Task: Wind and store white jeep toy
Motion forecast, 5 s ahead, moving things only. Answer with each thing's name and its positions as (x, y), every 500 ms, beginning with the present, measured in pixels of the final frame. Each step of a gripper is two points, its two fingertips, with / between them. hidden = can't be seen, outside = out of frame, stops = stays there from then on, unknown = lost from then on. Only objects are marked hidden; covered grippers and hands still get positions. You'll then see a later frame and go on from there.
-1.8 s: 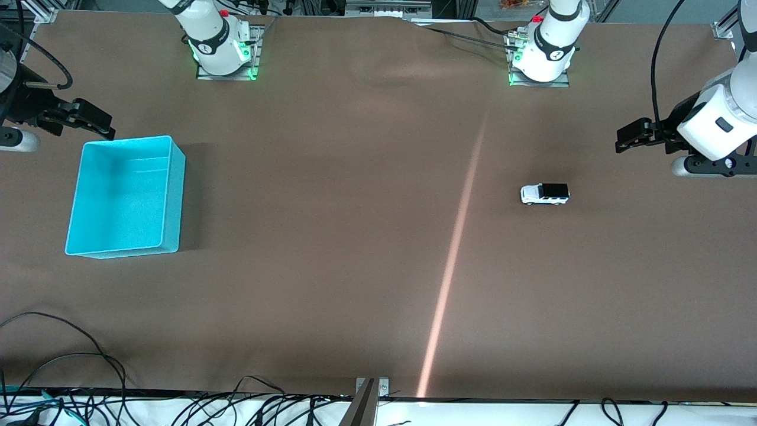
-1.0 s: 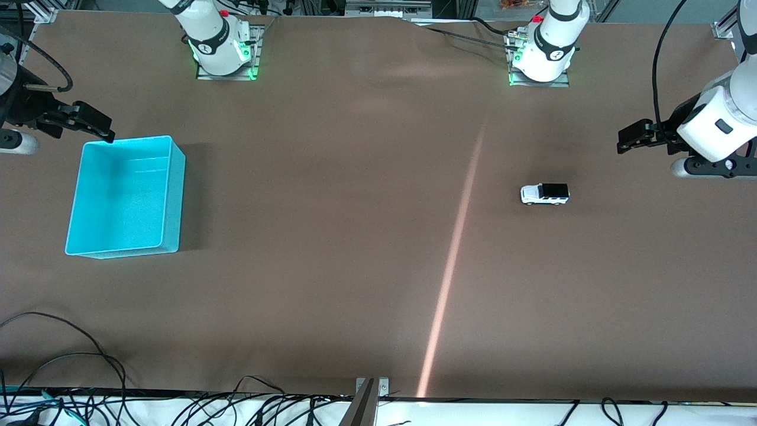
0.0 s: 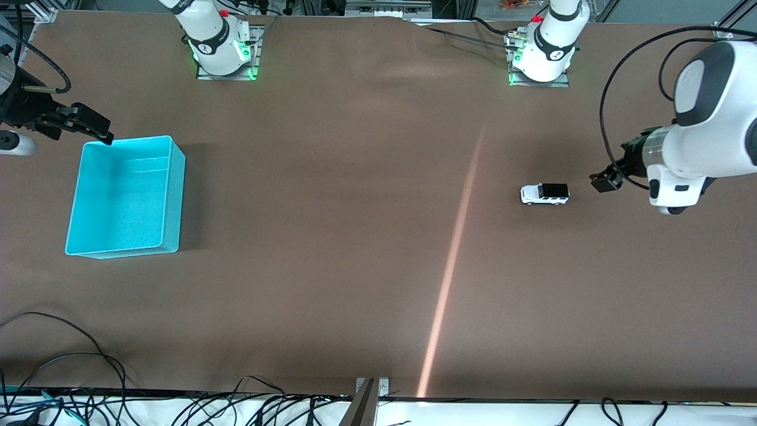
white toy jeep with black roof: (545, 194) (545, 194) (545, 194) (545, 194) (544, 194) (536, 196) (521, 196) (511, 195) (525, 197) (536, 199) (526, 199)
robot's left gripper: (593, 178)/(622, 149) (572, 197)/(581, 163) (563, 204)/(560, 172) (555, 206)/(551, 177) (550, 200)/(548, 185) (542, 203)/(541, 187) (520, 199)/(518, 183) (516, 200)/(514, 185) (531, 202)/(529, 187) (561, 206)/(559, 191) (593, 208)/(590, 193)

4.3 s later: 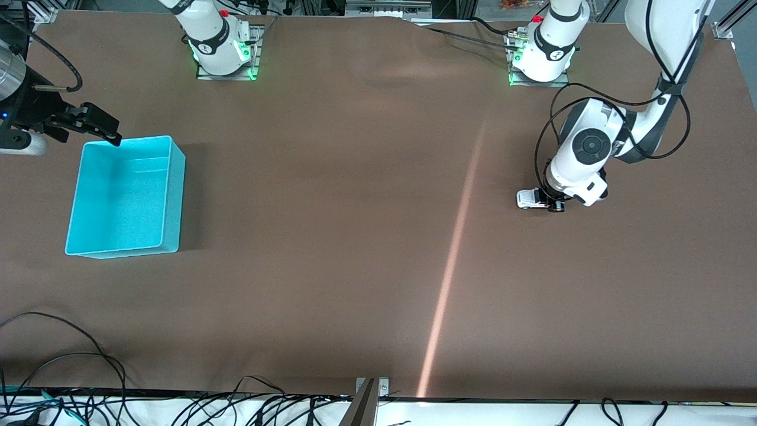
white toy jeep with black roof: (541, 199) (530, 199) (520, 200) (509, 200) (499, 201) (488, 201) (407, 201) (313, 201) (224, 202) (203, 202) (202, 202)
robot's left gripper: (548, 204)/(546, 189) (576, 207)/(574, 192) (603, 209)/(601, 194) (604, 213)/(600, 189) (605, 214)/(600, 186) (607, 214)/(602, 186) (607, 214)/(602, 186) (618, 224)/(617, 193) (624, 229)/(627, 197) (648, 233)/(665, 201) (646, 233)/(680, 212)

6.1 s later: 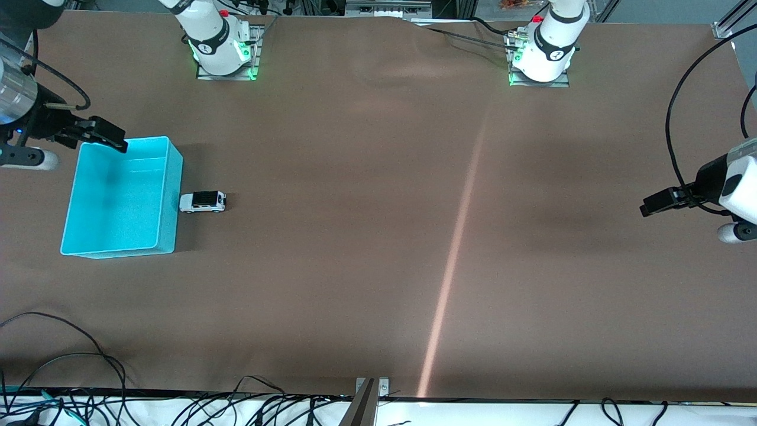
robot's left gripper: (644, 210)/(687, 202) (635, 177)/(681, 174) (642, 161)/(688, 158) (643, 162)/(688, 159) (645, 162)/(691, 159) (647, 164)/(693, 160) (648, 165)/(694, 161) stops
robot's right gripper: (78, 145)/(124, 148) (110, 167)/(150, 170) (136, 172)/(173, 175) (157, 170)/(191, 173) (169, 172)/(197, 185) (183, 186)/(198, 209) (197, 185)/(203, 212) (205, 186)/(207, 212) (203, 185)/(206, 212) (202, 186)/(204, 212) (203, 195)/(204, 209)

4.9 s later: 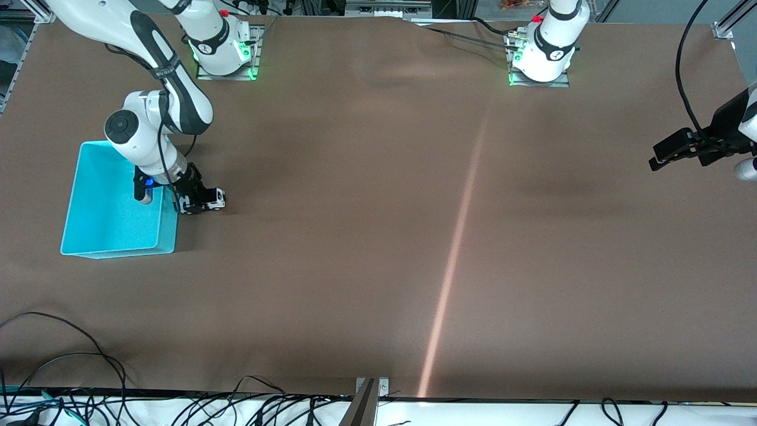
white toy jeep with black roof: (202, 201) (193, 203) (183, 202) (142, 198) (124, 191) (121, 186) (116, 183) (125, 193) stops
robot's right gripper: (204, 194)/(205, 209) (193, 198)/(194, 214) (188, 193)/(194, 210) (135, 190)/(148, 201) (117, 181)/(133, 187) (113, 179)/(128, 185) (109, 176)/(126, 185) (110, 189)/(136, 203) (82, 181)/(111, 196) (71, 164)/(105, 179) (51, 139)/(91, 155)

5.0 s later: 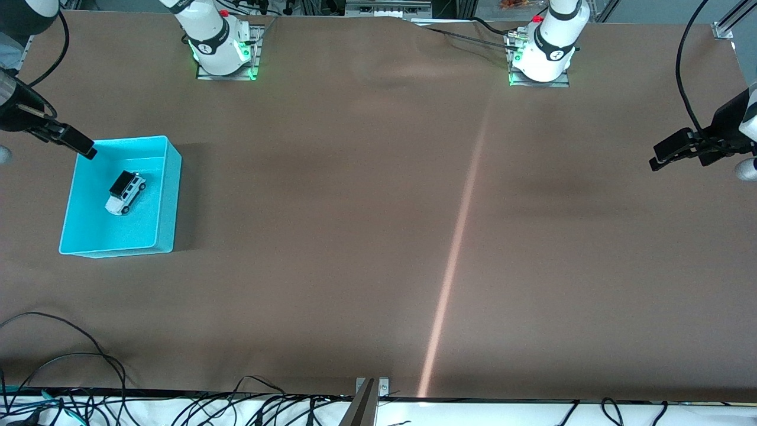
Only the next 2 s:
robot's right gripper: (51, 139)/(91, 155) (46, 115)/(90, 127) (64, 116)/(108, 121) (71, 120)/(116, 123) (70, 124)/(115, 127)

